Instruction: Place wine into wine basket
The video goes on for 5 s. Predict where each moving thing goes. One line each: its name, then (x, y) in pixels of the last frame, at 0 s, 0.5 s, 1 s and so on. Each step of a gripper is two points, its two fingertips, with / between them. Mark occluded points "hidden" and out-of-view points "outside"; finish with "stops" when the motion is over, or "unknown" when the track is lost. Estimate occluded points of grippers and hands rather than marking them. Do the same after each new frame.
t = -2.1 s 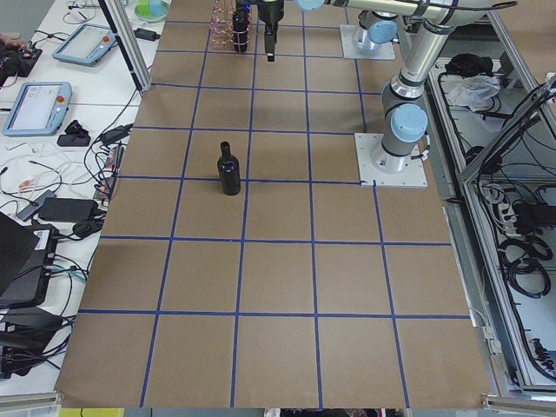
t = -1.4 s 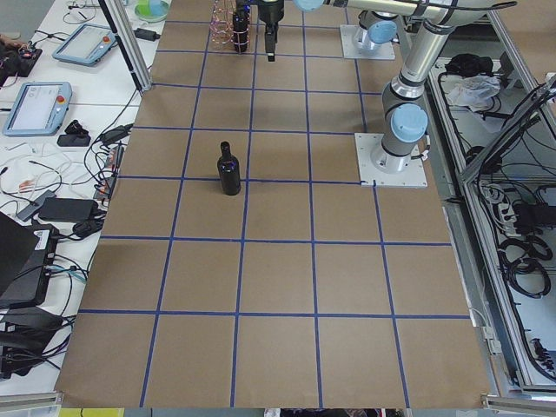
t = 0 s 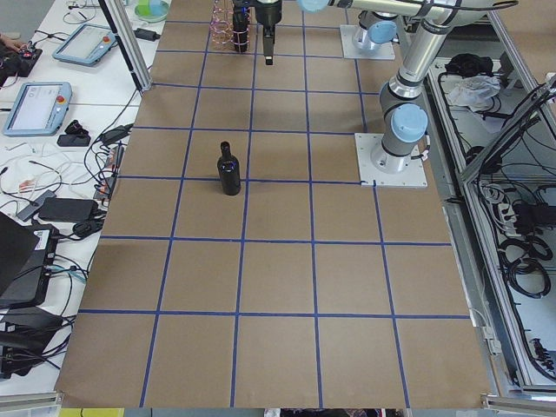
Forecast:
dark wine bottle: (228, 172) (228, 172) (228, 172) (228, 172) (228, 172) (228, 172) (228, 172) (228, 166) (228, 150) (228, 134) (242, 103)
robot's left gripper: (269, 65)/(271, 48) (252, 93)/(254, 74) (237, 126)/(241, 105) (225, 144)/(232, 123) (221, 158)/(228, 137) (222, 162)/(228, 141) (224, 162)/(230, 145) (226, 161)/(230, 148) (228, 158)/(230, 151) (228, 128)/(230, 121) (242, 81)/(243, 75)

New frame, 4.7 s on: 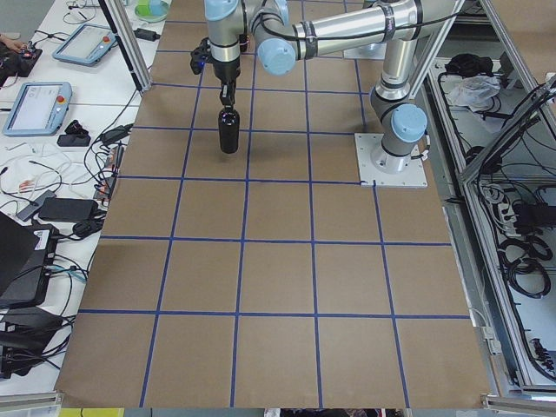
dark wine bottle: (228, 128) (251, 88) (268, 77) (285, 69) (291, 71) (296, 73) stops
robot's left gripper: (231, 109)/(232, 102) (252, 70)/(252, 64) (276, 53)/(277, 48) (290, 51)/(291, 46) (296, 54)/(297, 49) (299, 56)/(299, 51) (298, 57)/(298, 52) (297, 58)/(298, 54) (297, 59)/(298, 55) (297, 60)/(298, 55) (296, 58)/(298, 47)

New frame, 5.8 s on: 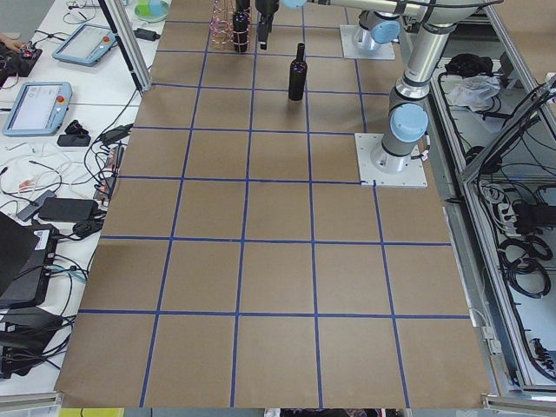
dark wine bottle: (297, 76) (297, 76) (297, 76) (297, 76) (297, 76) (296, 76) (293, 70) (287, 57) (281, 43) hidden hidden
robot's left gripper: (265, 49)/(269, 33) (250, 79)/(254, 62) (252, 99)/(254, 81) (253, 96)/(255, 78) (254, 93)/(256, 75) (255, 94)/(258, 76) (255, 94)/(257, 76) (255, 92)/(258, 74) (257, 88)/(260, 70) (261, 73)/(265, 56) (267, 62)/(270, 46)
robot's right gripper: outside (267, 15)/(269, 4) (285, 48)/(286, 35) (295, 57)/(296, 44) (300, 59)/(302, 47) (303, 59)/(304, 51) (301, 56)/(302, 52) (297, 44)/(297, 39) (288, 22)/(289, 18) outside outside

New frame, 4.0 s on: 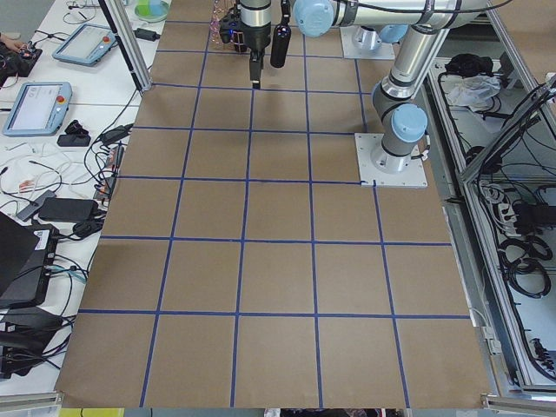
dark wine bottle: (281, 43) hidden hidden hidden hidden hidden hidden (242, 12) (242, 17) stops
robot's left gripper: (257, 88)/(260, 70) (261, 74)/(265, 56) (267, 62)/(270, 46) stops
robot's right gripper: (288, 23)/(289, 18) outside outside outside outside outside outside outside outside outside outside

